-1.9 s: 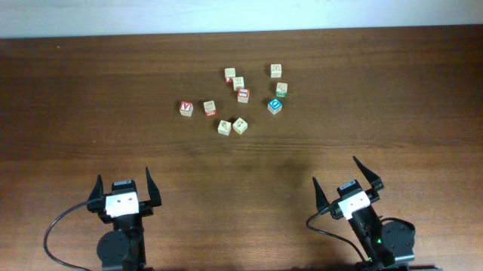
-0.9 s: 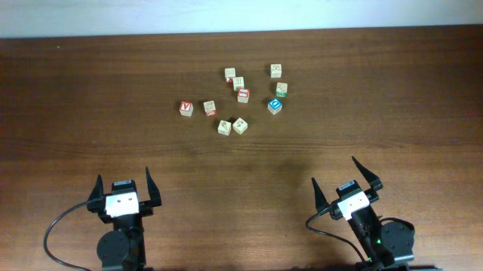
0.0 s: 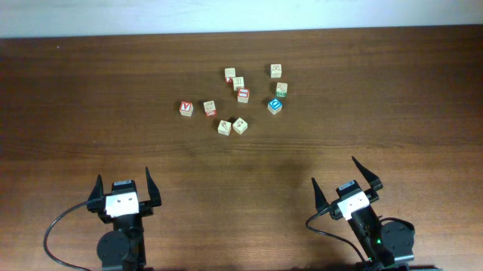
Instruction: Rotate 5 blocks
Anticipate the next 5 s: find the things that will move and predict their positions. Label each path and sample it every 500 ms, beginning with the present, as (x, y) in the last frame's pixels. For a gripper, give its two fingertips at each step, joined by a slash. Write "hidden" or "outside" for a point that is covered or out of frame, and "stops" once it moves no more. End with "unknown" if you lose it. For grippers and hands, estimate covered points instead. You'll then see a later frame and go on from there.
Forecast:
robot's left gripper: (101, 175)/(145, 169) (101, 175)/(145, 169) (107, 169)/(151, 165) (116, 128)/(160, 131) (139, 90)/(177, 96) (171, 88)/(204, 94) (165, 96)/(198, 96) (160, 98)/(194, 95) stops
robot's right gripper: (314, 178)/(350, 158) (315, 178)/(351, 158) (314, 176)/(351, 156) (317, 166)/(357, 143) (307, 125)/(340, 98) (283, 95)/(309, 77) (271, 100)/(300, 84) (269, 100)/(288, 90) (268, 105)/(281, 99) (273, 108)/(284, 105) (281, 119)/(289, 117)

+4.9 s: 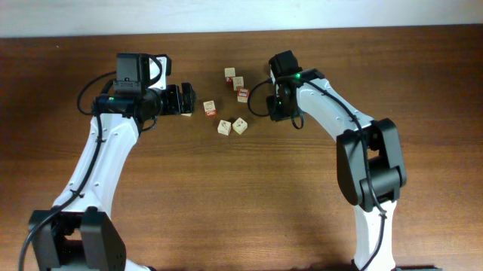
yellow-sided picture block: (240, 126) (240, 126) (240, 126) (240, 126) (240, 126) (241, 127) (245, 128) (255, 133) (272, 139) (281, 140) (281, 140)
robot's right gripper: (277, 114)/(285, 112) (290, 143)/(298, 143) (287, 145)/(303, 145) (239, 111)/(258, 109) (237, 119)/(254, 123) (236, 126)/(251, 129) (239, 128)/(252, 127) (248, 132)/(255, 131) (277, 137)/(285, 137) (277, 139)/(287, 139) (267, 123)/(284, 123)

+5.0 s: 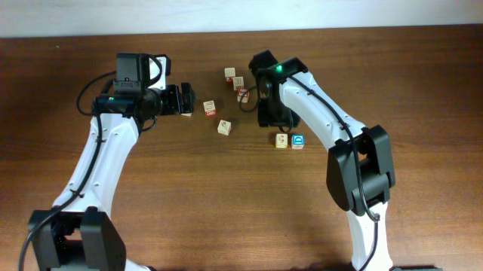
cream picture block: (224, 127) (224, 127) (225, 128) (229, 130) (246, 137) (259, 140) (266, 141) stops
robot's right gripper: (267, 123)/(284, 123) (218, 117)/(236, 118) (219, 121)/(235, 122) (223, 125)/(237, 126) (235, 136)/(246, 135) (261, 142)/(272, 141) (256, 130)/(274, 129) (234, 80)/(257, 80) (236, 90)/(254, 90) stops

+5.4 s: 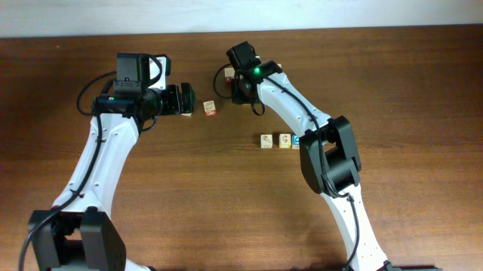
yellow-sided picture block: (285, 140) (285, 140) (285, 140) (285, 140) (285, 140) (285, 140) hidden hidden hidden (296, 141) (296, 141)
cream picture block: (266, 141) (266, 141) (266, 141) (269, 141) (269, 142) (269, 142) hidden (283, 139) stops
red letter I block: (247, 97) (251, 129) (254, 142) (252, 141) (257, 146) (257, 146) (258, 146) (270, 139) (273, 137) stops
robot's right gripper: (242, 95)/(251, 95) (245, 128)/(255, 127) (247, 140)/(257, 138) (242, 127)/(258, 125) (235, 140)/(246, 138) (234, 140)/(245, 137) (240, 154)/(251, 149) (252, 139)/(263, 135) (259, 91)/(277, 90) (269, 78)/(289, 80) (274, 86)/(285, 87)

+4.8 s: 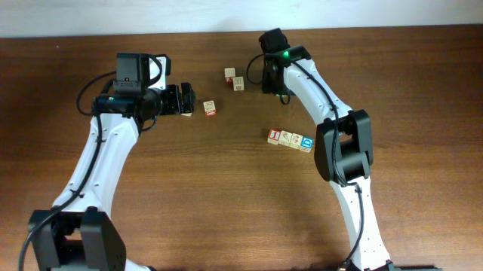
blue letter D block: (306, 144) (306, 144) (306, 144) (306, 144) (306, 144) (306, 144) (306, 144) (301, 143) (289, 141) (276, 135) (273, 133)
yellow-sided picture block: (296, 141) (296, 141) (296, 141) (296, 141) (296, 141) (296, 141) (296, 141) (291, 140) (279, 139) (265, 134) (263, 133)
cream picture block: (285, 139) (285, 139) (285, 139) (285, 139) (285, 139) (285, 139) (285, 139) (280, 138) (268, 136) (254, 134) (251, 133)
red letter I block: (274, 136) (274, 136) (274, 136) (274, 136) (274, 136) (274, 136) (274, 136) (269, 136) (257, 134) (243, 133) (240, 133)
green-sided letter block: hidden (274, 100) (264, 125) (263, 130) (263, 131) (263, 133) (263, 133) (259, 133) (247, 133) (232, 132) (229, 132)
robot's right gripper: (272, 87)/(287, 88) (268, 101)/(276, 102) (256, 126)/(268, 127) (258, 116)/(272, 114) (264, 120)/(264, 120) (275, 121)/(275, 121) (330, 88)/(331, 88) (317, 143)/(318, 143) (300, 144)/(300, 144) (282, 137)/(282, 137) (248, 111)/(251, 111)

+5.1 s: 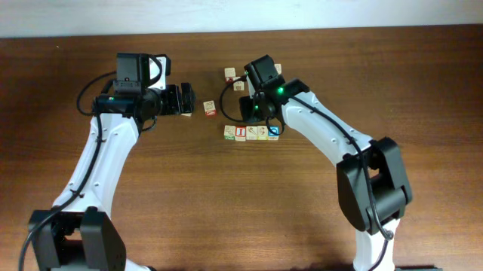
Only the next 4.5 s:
robot's left gripper: (159, 98)/(194, 95) (159, 88)/(194, 86) (167, 75)/(200, 74) (166, 78)/(201, 77) (168, 84)/(201, 83) (168, 84)/(201, 83) (172, 92)/(200, 91) (202, 100)/(202, 100) (214, 118)/(214, 118) (204, 120)/(204, 120)
robot's right gripper: (248, 112)/(251, 111) (248, 116)/(250, 116) (250, 123)/(252, 123) (252, 115)/(256, 114) (260, 121)/(261, 121) (261, 123)/(263, 123) (271, 113)/(272, 113) (272, 98)/(273, 98) (309, 100)/(310, 100) (282, 133)/(282, 133)

